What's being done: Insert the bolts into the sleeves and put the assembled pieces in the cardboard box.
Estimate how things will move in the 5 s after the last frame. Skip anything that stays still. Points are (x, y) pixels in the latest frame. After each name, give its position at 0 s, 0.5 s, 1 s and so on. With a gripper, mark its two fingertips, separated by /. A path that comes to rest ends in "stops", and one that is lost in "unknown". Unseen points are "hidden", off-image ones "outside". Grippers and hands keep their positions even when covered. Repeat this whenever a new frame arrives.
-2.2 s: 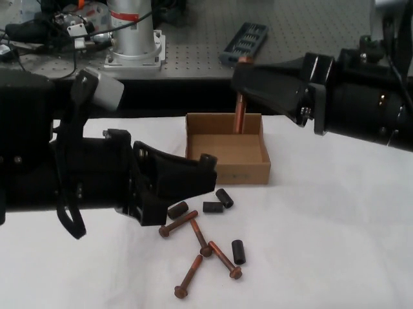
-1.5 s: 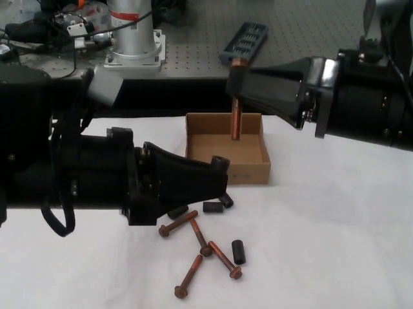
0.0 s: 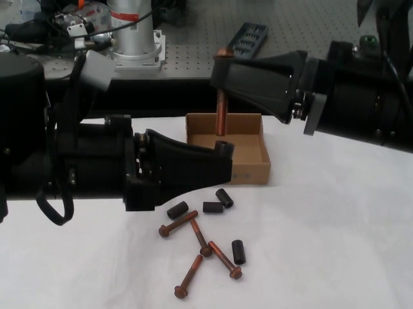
rusty bolt: (223, 91) (230, 87) (235, 85) (235, 85) (230, 83) (226, 89) (223, 101) (225, 102) (225, 116) (225, 119) (226, 120)
black sleeve: (223, 154) (225, 144) (224, 142) (224, 141) (224, 135) (224, 136) (223, 144) (224, 137) (224, 138) (224, 136) (223, 133)
left gripper: (229, 171)/(227, 160) (231, 160)/(229, 150) (231, 158)/(229, 148) (230, 156)/(228, 146) (230, 149)/(228, 140) (230, 150)/(228, 141) (230, 158)/(228, 148) (232, 150)/(229, 141) (232, 152)/(229, 143) (231, 151)/(228, 142) (229, 149)/(227, 139)
right gripper: (215, 74)/(220, 68) (221, 68)/(226, 62) (227, 65)/(232, 60) (227, 66)/(232, 60) (223, 64)/(228, 59) (218, 71)/(223, 65) (214, 84)/(219, 78) (216, 86)/(221, 80) (218, 100)/(223, 94) (216, 106)/(224, 100) (214, 109)/(226, 102)

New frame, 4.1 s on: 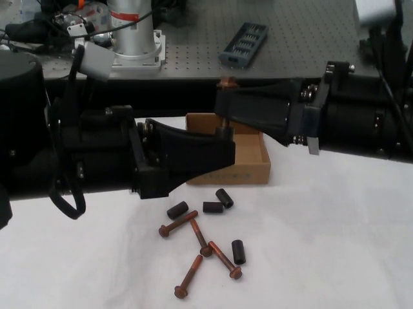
rusty bolt: (225, 119) (225, 120) (226, 120) (226, 120) (224, 113) (217, 109) (197, 117) (178, 124) (208, 110) hidden (223, 155)
black sleeve: (224, 139) (224, 136) (223, 132) (223, 129) (221, 120) (218, 98) (202, 101) (183, 113) (213, 103) hidden (226, 152)
left gripper: (232, 153)/(229, 144) (231, 151)/(228, 141) (229, 148)/(227, 138) (227, 145)/(225, 136) (226, 138)/(223, 128) (224, 115)/(222, 106) (207, 116)/(204, 108) (188, 124)/(182, 117) (217, 110)/(209, 105) (229, 146)/(219, 140) (236, 139)/(218, 131)
right gripper: (218, 104)/(223, 98) (216, 106)/(225, 100) (213, 109)/(226, 102) (211, 112)/(228, 104) (205, 110)/(230, 101) (207, 149)/(230, 137) (259, 169)/(282, 156) (341, 194)/(365, 181) (394, 251)/(407, 241) (402, 261)/(412, 252) (401, 261)/(411, 253)

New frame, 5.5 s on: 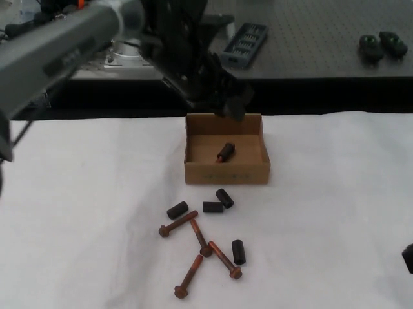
black sleeve: (239, 252) (239, 252) (239, 252) (239, 252) (239, 252) (238, 251) (238, 250) (238, 250) (241, 249) (259, 245) (298, 236)
left gripper: (238, 114)/(218, 108) (194, 105)/(192, 67) (106, 267)/(98, 256) (95, 300)/(76, 288) (110, 236)/(90, 227) (110, 235)/(91, 226) (110, 234)/(91, 224) (110, 232)/(91, 223) (110, 232)/(91, 223) (114, 240)/(95, 230) (126, 258)/(106, 247)
right gripper: (405, 260)/(412, 252) outside (412, 281)/(412, 278) (410, 277)/(412, 270) (332, 268)/(345, 257) (296, 262)/(313, 254) (260, 256)/(280, 251) (231, 251)/(254, 249) (234, 252)/(251, 250) (251, 250)/(264, 247) (289, 245)/(301, 239)

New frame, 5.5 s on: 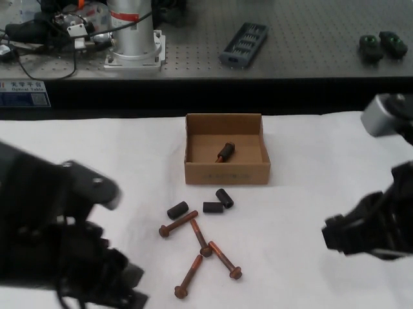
black sleeve: (336, 227) (346, 250) (343, 252) (340, 254) (338, 256) (338, 257) (338, 257) (336, 254) (334, 252) (335, 257) (336, 268)
rusty bolt: (188, 277) (188, 277) hidden hidden (187, 278) (180, 268) hidden hidden hidden (173, 300) (173, 300)
left gripper: (137, 277)/(117, 264) (183, 247)/(164, 238) (204, 281)/(181, 272) (198, 283)/(180, 275) (193, 284)/(180, 279) (176, 274)/(174, 264) (164, 287)/(171, 279) (161, 295)/(171, 287) (158, 298)/(172, 287) (161, 293)/(165, 282) (161, 288)/(160, 276)
right gripper: (327, 239)/(338, 231) (336, 261)/(347, 253) (333, 265)/(344, 256) (331, 267)/(342, 258) (329, 269)/(340, 260) (328, 270)/(339, 261) (329, 271)/(339, 261) (327, 268)/(338, 258) (325, 267)/(336, 256) (326, 272)/(337, 262) (327, 282)/(338, 272)

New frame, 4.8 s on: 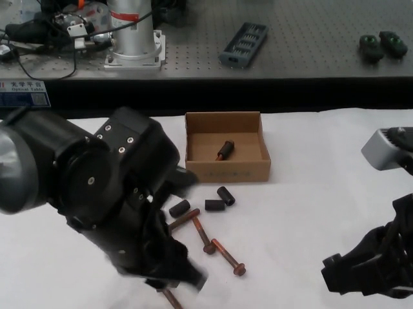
black sleeve: (336, 266) (337, 271) (337, 279) (338, 279) (339, 280) (329, 253) (294, 188) (272, 203) (214, 233) (192, 222) (182, 201)
rusty bolt: (173, 300) (173, 300) (173, 300) (173, 300) (167, 293) (156, 271) (175, 288) (154, 225) (169, 161) (172, 147) (170, 146)
left gripper: (173, 283)/(153, 278) (142, 295)/(170, 272) (154, 305)/(185, 283) (157, 304)/(182, 286) (158, 288)/(170, 282) (152, 262)/(162, 257) (182, 286)/(176, 275) (164, 217)/(157, 209) (178, 149)/(171, 144) (180, 132)/(174, 127) (178, 128)/(172, 121)
right gripper: (327, 280)/(338, 270) (328, 286)/(339, 276) (328, 294)/(339, 283) (329, 295)/(340, 284) (330, 295)/(341, 284) (320, 265)/(330, 257) (284, 197)/(293, 191) (262, 215)/(271, 207) (204, 248)/(213, 237) (182, 238)/(191, 227) (172, 215)/(181, 205)

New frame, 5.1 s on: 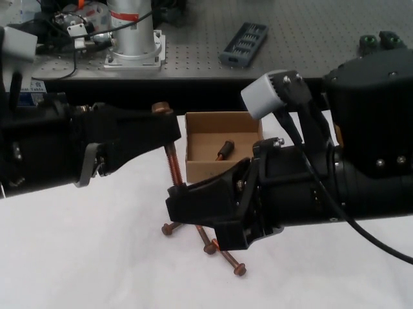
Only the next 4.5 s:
black sleeve: (180, 197) (179, 184) (178, 174) (180, 176) (181, 178) (187, 188) (193, 176) (196, 172) (209, 164) (245, 160)
rusty bolt: (170, 146) (170, 144) (170, 143) (170, 146) (171, 150) (177, 160) (186, 158) (193, 158) (213, 171) (250, 173)
left gripper: (177, 127)/(172, 120) (178, 126)/(172, 119) (178, 126)/(172, 119) (178, 130)/(172, 123) (179, 133)/(172, 127) (185, 146)/(179, 139) (193, 146)/(187, 140) (198, 147)/(191, 140) (198, 123)/(181, 116) (138, 164)/(120, 157)
right gripper: (170, 211)/(179, 201) (168, 196)/(177, 188) (166, 185)/(175, 177) (168, 187)/(177, 179) (170, 190)/(179, 181) (177, 200)/(186, 191) (183, 189)/(192, 180) (186, 183)/(195, 175) (200, 176)/(209, 167) (236, 169)/(246, 162)

